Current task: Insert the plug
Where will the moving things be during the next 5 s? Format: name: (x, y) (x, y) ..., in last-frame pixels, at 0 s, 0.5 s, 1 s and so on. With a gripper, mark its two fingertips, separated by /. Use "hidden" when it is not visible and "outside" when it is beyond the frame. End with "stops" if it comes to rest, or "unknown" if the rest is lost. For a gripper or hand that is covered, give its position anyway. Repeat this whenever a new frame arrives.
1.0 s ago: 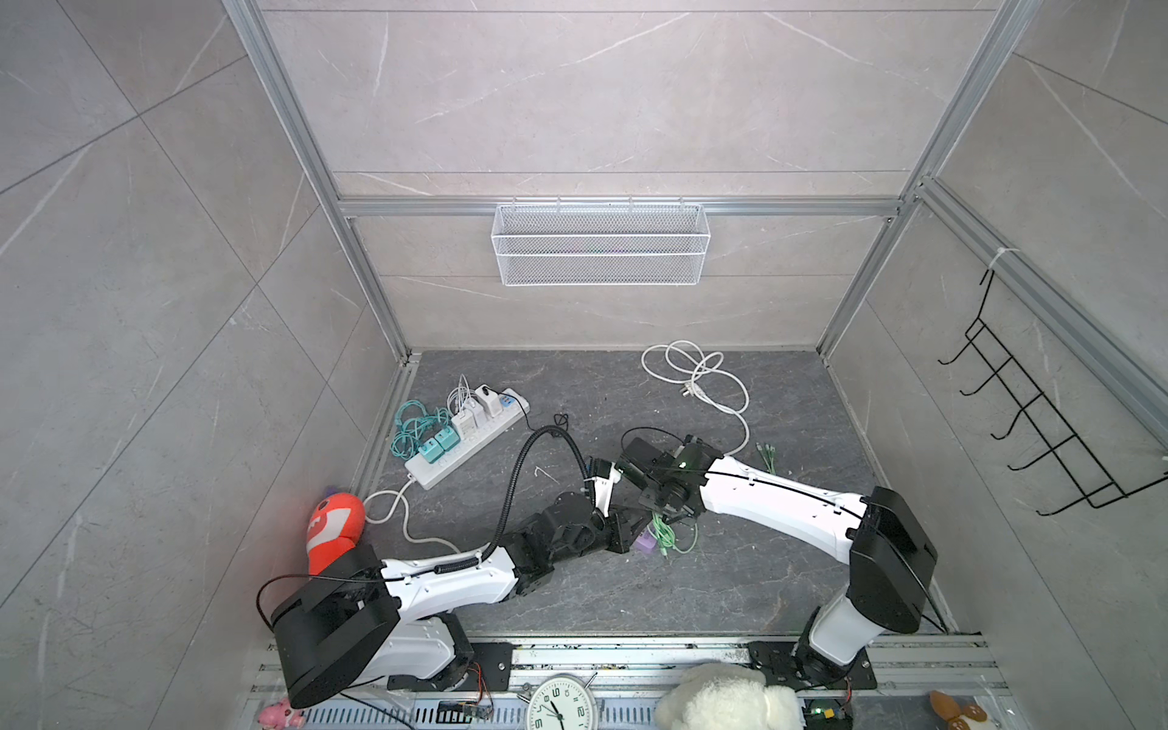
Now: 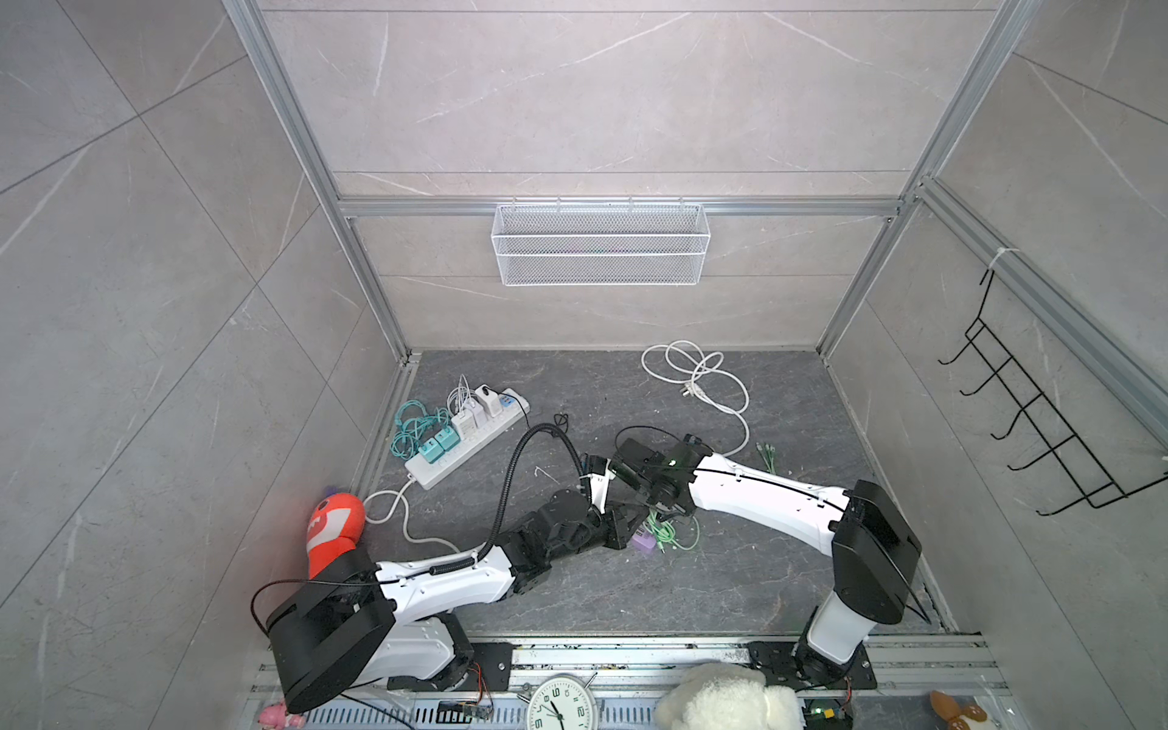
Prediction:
robot's left gripper: (648, 511)/(649, 511) (644, 510)/(645, 510) (635, 509)/(636, 509) (614, 506)/(615, 506) (591, 499)/(592, 499) (586, 499)/(587, 499) (584, 507)/(590, 506) (603, 528)/(615, 527) (618, 532)/(636, 532) (634, 520)/(652, 518) (649, 518)/(650, 518)

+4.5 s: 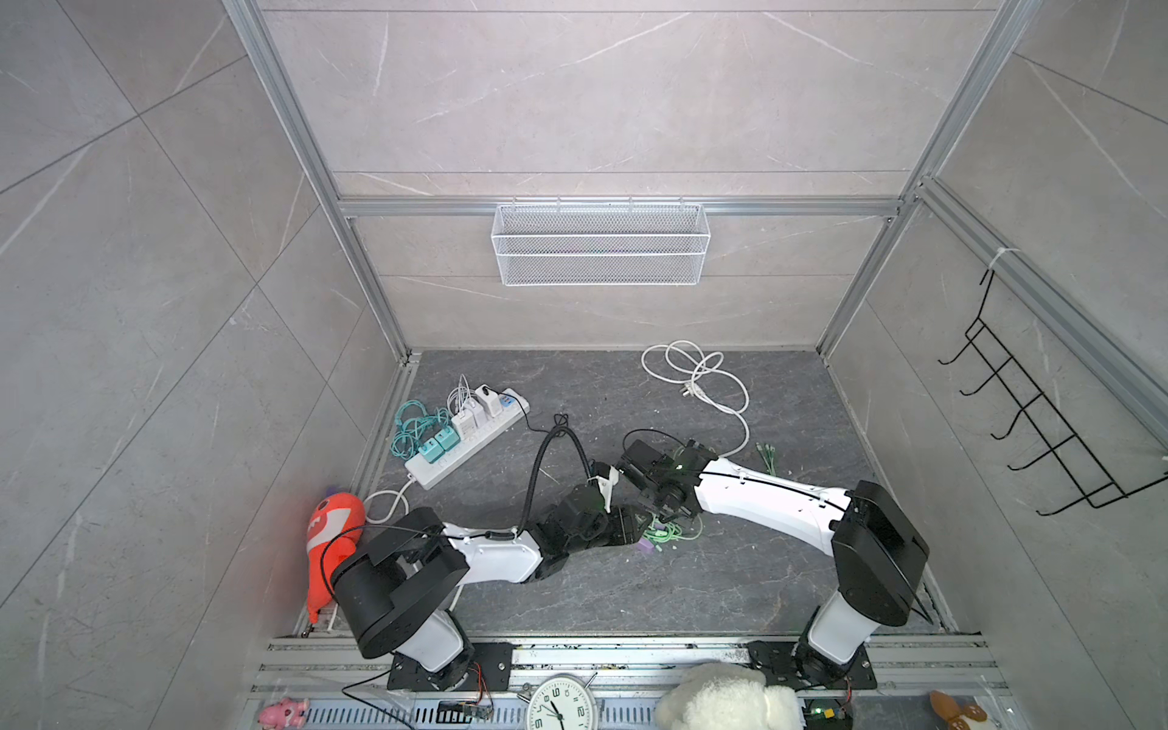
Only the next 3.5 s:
robot's left gripper: (634, 520)/(652, 518) (649, 518)/(650, 518) (654, 522)/(655, 522) (648, 526)/(660, 523) (615, 524)/(639, 521) (578, 507)/(608, 503) (514, 473)/(557, 465) (437, 458)/(484, 446)
robot's right gripper: (661, 502)/(672, 508) (661, 502)/(672, 508) (656, 500)/(667, 506) (656, 501)/(667, 507) (653, 499)/(668, 506) (649, 500)/(677, 513) (679, 444)/(717, 454) (728, 425)/(781, 424)

